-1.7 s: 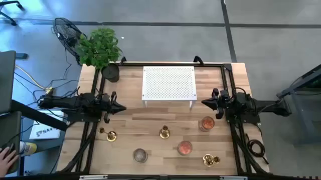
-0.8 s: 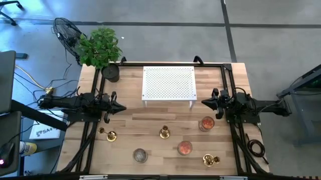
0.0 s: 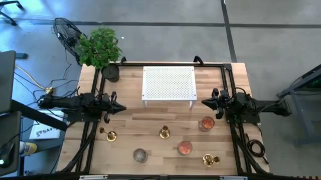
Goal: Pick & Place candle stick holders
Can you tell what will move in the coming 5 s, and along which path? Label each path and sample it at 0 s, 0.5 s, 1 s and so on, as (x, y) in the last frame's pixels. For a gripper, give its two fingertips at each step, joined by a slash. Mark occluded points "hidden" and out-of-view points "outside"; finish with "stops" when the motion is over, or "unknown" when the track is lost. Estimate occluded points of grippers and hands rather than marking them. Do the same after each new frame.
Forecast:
robot's left gripper: (126, 109)/(126, 109) (126, 109)/(126, 109) (126, 107)/(126, 107) (127, 105)/(127, 105) (126, 94)/(126, 100) (125, 93)/(126, 100) (125, 92)/(126, 98) (124, 90)/(127, 99) (124, 91)/(127, 99) (125, 93)/(127, 102) (126, 94)/(127, 103)
robot's right gripper: (202, 102)/(202, 101) (202, 102)/(202, 101) (202, 101)/(202, 101) (202, 103)/(202, 102) (204, 102)/(203, 95) (205, 96)/(206, 88) (203, 95)/(205, 88) (201, 98)/(204, 89) (198, 100)/(201, 91) (202, 104)/(208, 93) (195, 116)/(198, 105)

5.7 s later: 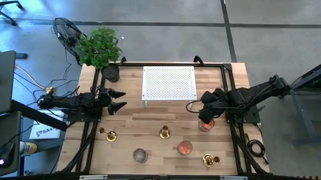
robot's right gripper: (199, 111)/(206, 101) (197, 109)/(205, 101) (195, 111)/(204, 101) (197, 114)/(206, 105) (203, 123)/(212, 115) stops

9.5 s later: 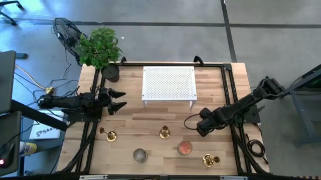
amber glass candle jar: hidden hidden hidden hidden hidden hidden (203, 125) (202, 125) (201, 125) (197, 120) (192, 112)
robot's right gripper: (203, 128)/(212, 120) (204, 128)/(212, 121) (205, 130)/(212, 122) (202, 128)/(210, 121) (203, 131)/(211, 123) (203, 132)/(209, 124) (200, 132)/(207, 123) (200, 132)/(207, 123) (200, 133)/(206, 124) (197, 125)/(203, 115) (193, 115)/(199, 105)

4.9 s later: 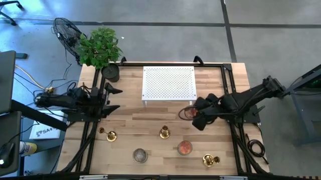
amber glass candle jar: (193, 112) (187, 109) (181, 108) (175, 111) (173, 110) (170, 110) (167, 109) (167, 109) (167, 109) (167, 107) (165, 95)
robot's left gripper: (123, 92)/(120, 106) (139, 94)/(137, 109) (152, 105)/(151, 118) (156, 99)/(155, 113) (161, 99)/(160, 114) (164, 100)/(163, 115) (166, 104)/(165, 118) (168, 102)/(168, 116) (168, 102)/(168, 114) (168, 100)/(168, 113) (164, 90)/(168, 102)
robot's right gripper: (193, 117)/(200, 106) (187, 112)/(191, 101) (183, 114)/(185, 102) (178, 117)/(179, 104) (174, 116)/(176, 104) (170, 116)/(171, 103) (169, 115)/(169, 103) (169, 115)/(170, 103) (169, 115)/(170, 103) (170, 114)/(172, 101) (182, 108)/(186, 95)

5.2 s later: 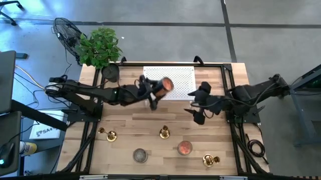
amber glass candle jar: (163, 87) (155, 66) (156, 65) (156, 65) (156, 67) (156, 68) (160, 71) (164, 75) (167, 78) (169, 80) (170, 80)
robot's left gripper: (161, 80)/(166, 93) (150, 60)/(160, 66) (152, 62)/(161, 68) (150, 65)/(160, 70) (152, 68)/(162, 74) (152, 68)/(161, 74) (152, 68)/(161, 75) (161, 72)/(168, 80) (165, 76)/(171, 85) (167, 78)/(172, 87) (169, 79)/(174, 89)
robot's right gripper: (184, 110)/(188, 96) (186, 118)/(189, 103) (186, 118)/(189, 103) (186, 118)/(189, 103) (186, 118)/(189, 103) (185, 110)/(190, 96) (178, 96)/(182, 84) (178, 90)/(182, 79) (178, 85)/(182, 74) (174, 86)/(177, 75) (173, 87)/(177, 76)

